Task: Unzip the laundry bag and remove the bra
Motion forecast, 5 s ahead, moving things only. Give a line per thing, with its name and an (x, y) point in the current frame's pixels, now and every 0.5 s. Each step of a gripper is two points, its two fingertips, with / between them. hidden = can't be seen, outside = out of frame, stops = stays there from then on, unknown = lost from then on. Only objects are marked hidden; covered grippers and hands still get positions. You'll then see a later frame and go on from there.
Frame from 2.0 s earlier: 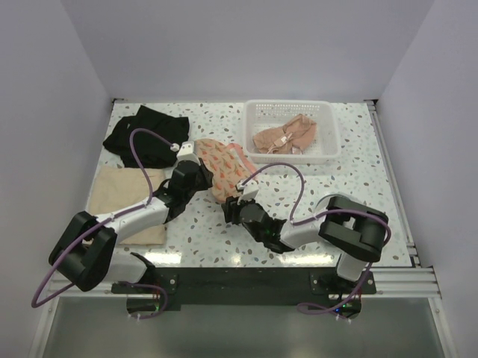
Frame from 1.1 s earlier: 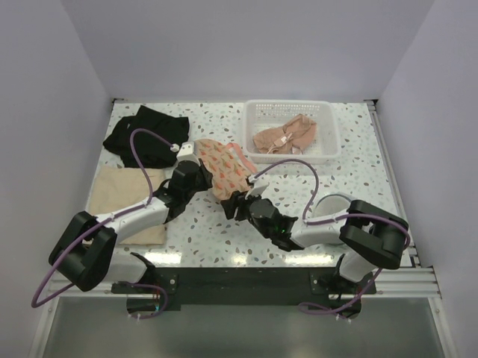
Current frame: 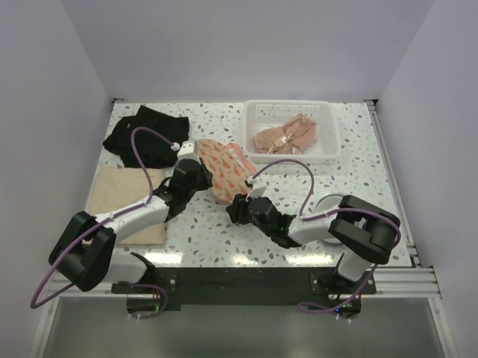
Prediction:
peach floral laundry bag: (226, 168) (226, 168) (226, 168) (227, 170) (228, 174) (227, 175) (225, 175) (222, 175) (219, 176) stops
robot's left gripper: (209, 174)/(211, 174) (209, 174)/(211, 174) (209, 174)/(211, 174) (209, 175)/(212, 174) (206, 179)/(214, 177) (192, 180)/(206, 177) (184, 190)/(199, 185) (189, 197)/(203, 192) (193, 195)/(199, 193) (196, 191)/(196, 191) (193, 188)/(194, 188)
robot's right gripper: (227, 207)/(236, 205) (225, 204)/(233, 202) (230, 201)/(230, 201) (226, 207)/(226, 207) (218, 219)/(218, 219) (208, 213)/(208, 213) (207, 212)/(207, 212) (199, 210)/(199, 210) (197, 210)/(197, 210) (201, 214)/(201, 214) (212, 222)/(212, 222)

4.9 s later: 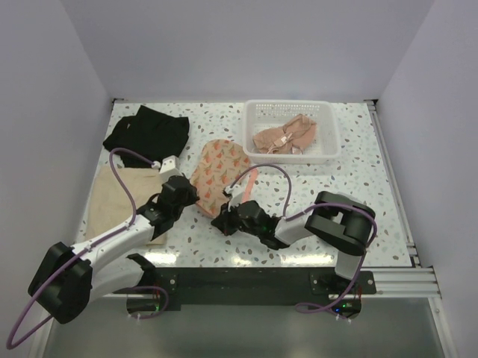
peach floral laundry bag: (220, 178) (220, 178) (222, 179) (223, 184) (222, 187) (220, 185) (217, 185) (216, 186) (216, 187) stops
robot's left gripper: (193, 188)/(194, 187) (193, 189)/(193, 188) (195, 188)/(195, 188) (188, 191)/(198, 189) (172, 193)/(190, 187) (161, 201)/(180, 192) (169, 207)/(187, 196) (175, 202)/(182, 197) (178, 195)/(180, 194) stops
robot's right gripper: (212, 222)/(212, 222) (220, 221)/(220, 221) (224, 220)/(224, 220) (212, 228)/(212, 228) (194, 223)/(194, 223) (190, 218)/(190, 218) (186, 219)/(186, 219) (186, 219)/(186, 219) (194, 224)/(194, 224) (201, 224)/(201, 224) (208, 224)/(208, 224)

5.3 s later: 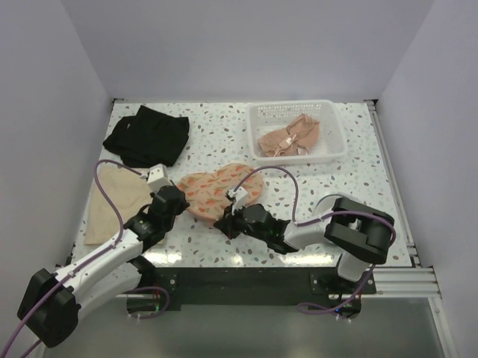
peach floral laundry bag: (220, 192) (226, 193) (229, 192) (236, 192) (236, 193) (232, 195) (227, 197) (225, 198) (225, 198) (221, 196) (215, 192)
robot's left gripper: (180, 192)/(181, 192) (185, 192)/(186, 192) (190, 190)/(191, 189) (197, 184)/(198, 184) (190, 176)/(200, 173) (179, 182)/(193, 177) (180, 195)/(197, 189) (182, 198)/(197, 192) (191, 194)/(191, 194) (186, 189)/(186, 189) (180, 188)/(180, 188)
robot's right gripper: (215, 224)/(215, 224) (225, 223)/(225, 223) (235, 219)/(235, 219) (235, 221)/(235, 221) (229, 219)/(229, 219) (214, 212)/(214, 212) (206, 212)/(206, 212) (203, 209)/(203, 209) (202, 210)/(202, 210) (206, 214)/(206, 214) (214, 218)/(214, 218)

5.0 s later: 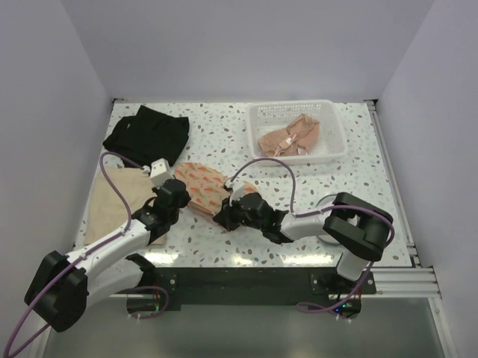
peach floral laundry bag: (215, 192) (216, 192) (223, 191) (231, 189) (233, 188) (231, 186) (224, 184) (222, 183) (221, 182) stops
robot's left gripper: (180, 188)/(180, 188) (180, 185)/(180, 185) (184, 185)/(184, 185) (197, 177)/(197, 177) (201, 173)/(210, 172) (193, 170)/(210, 166) (194, 186)/(210, 183) (196, 200)/(212, 196) (200, 200)/(215, 196) (204, 197)/(214, 195) (204, 198)/(216, 196)
robot's right gripper: (214, 218)/(214, 218) (225, 222)/(225, 222) (233, 222)/(233, 222) (237, 225)/(237, 225) (232, 229)/(232, 229) (222, 221)/(222, 221) (215, 214)/(215, 214) (214, 213)/(214, 213) (212, 212)/(212, 212) stops

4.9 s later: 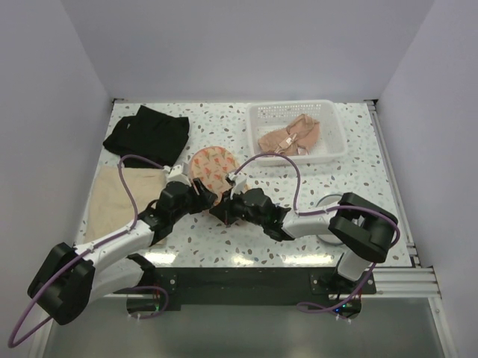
peach floral laundry bag: (218, 181) (217, 181) (218, 179) (218, 180) (219, 180) (220, 180) (229, 179) (229, 179) (227, 179) stops
robot's left gripper: (204, 198)/(216, 195) (210, 194)/(211, 194) (208, 188)/(208, 188) (206, 187)/(207, 186) (206, 186)/(206, 186) (205, 190)/(206, 190) (214, 191)/(214, 190) (202, 183)/(216, 182) (193, 182)/(209, 180) (191, 197)/(207, 193) (191, 201)/(206, 197)
robot's right gripper: (210, 210)/(210, 210) (209, 211)/(209, 211) (213, 214)/(213, 214) (224, 222)/(224, 222) (235, 220)/(235, 220) (238, 220)/(238, 220) (238, 224)/(238, 224) (232, 224)/(232, 224) (224, 221)/(224, 221) (207, 215)/(207, 215) (204, 217)/(204, 217)

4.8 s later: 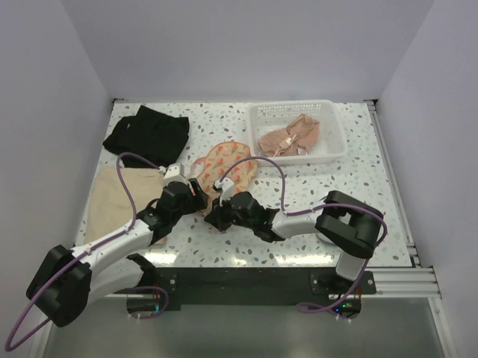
peach floral laundry bag: (224, 178) (224, 179) (222, 180) (220, 181) (218, 182) (219, 184) (221, 189) (223, 193) (227, 195) stops
robot's left gripper: (191, 199)/(207, 196) (194, 200)/(202, 198) (194, 197)/(194, 197) (190, 197)/(190, 197) (188, 198)/(188, 198) (191, 202)/(191, 202) (198, 211)/(198, 211) (203, 220)/(205, 219) (205, 226)/(211, 227) (193, 221)/(203, 221) (183, 209)/(196, 207)
robot's right gripper: (205, 218)/(205, 218) (202, 215)/(202, 215) (207, 220)/(207, 220) (217, 223)/(217, 223) (225, 220)/(225, 220) (232, 219)/(232, 219) (239, 223)/(239, 223) (246, 225)/(246, 225) (258, 225)/(258, 225) (253, 230)/(261, 227) (231, 205)/(241, 200)

